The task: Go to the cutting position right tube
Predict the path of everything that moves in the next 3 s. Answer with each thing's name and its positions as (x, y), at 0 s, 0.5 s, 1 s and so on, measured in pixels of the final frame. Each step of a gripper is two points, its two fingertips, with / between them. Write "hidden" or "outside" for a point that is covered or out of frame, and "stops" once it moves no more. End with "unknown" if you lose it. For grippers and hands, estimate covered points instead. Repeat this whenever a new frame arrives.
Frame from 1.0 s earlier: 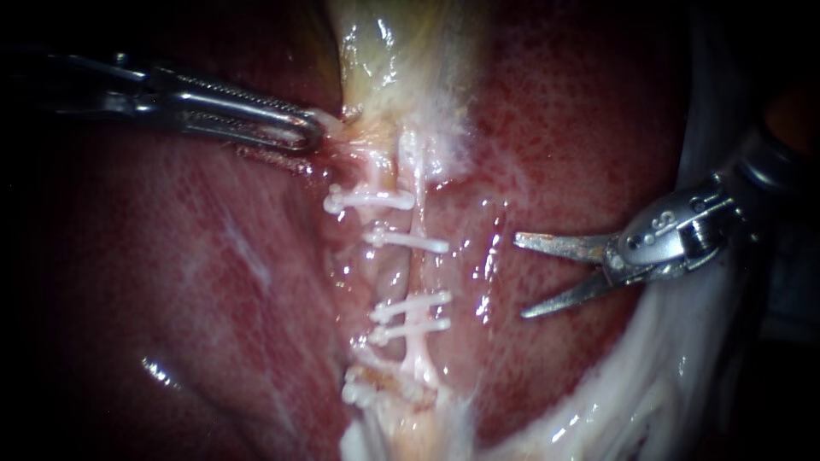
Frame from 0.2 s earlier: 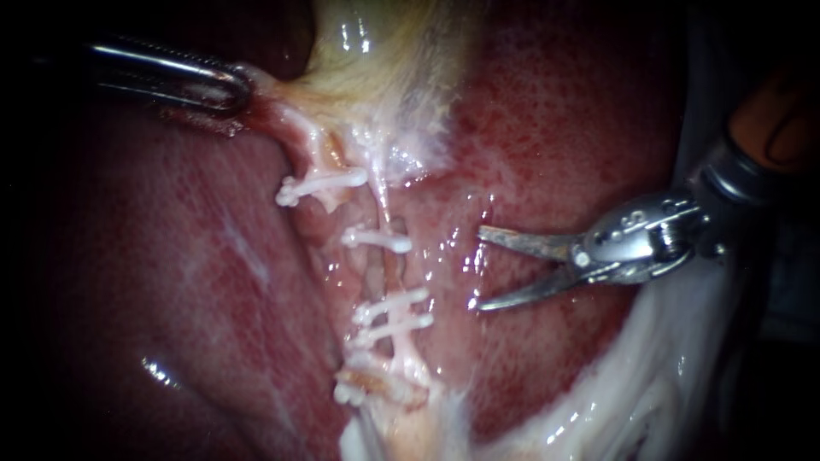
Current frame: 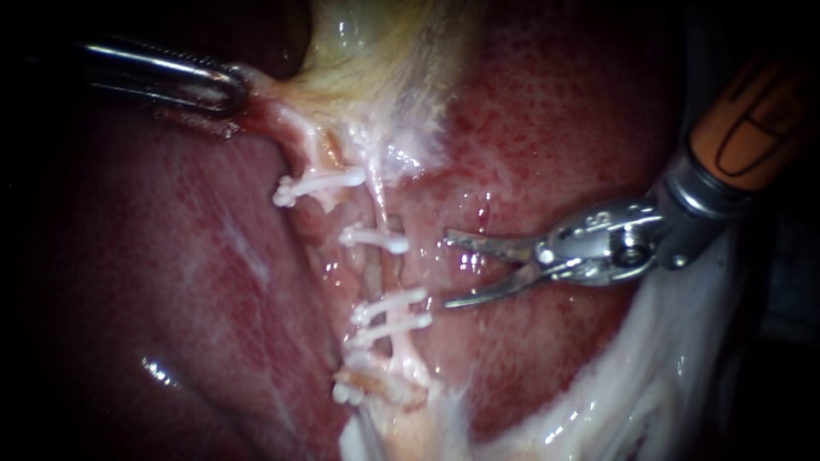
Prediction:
thin tube with three white clips: (389, 266) (384, 268) (377, 271) (376, 271) (375, 270) (374, 272) (373, 278)
right gripper: (447, 238)/(443, 305) (393, 248)/(390, 303) (363, 264)/(364, 316) (333, 275)/(342, 325) (305, 274)/(326, 323) (286, 276)/(308, 324) (282, 282)/(305, 332)

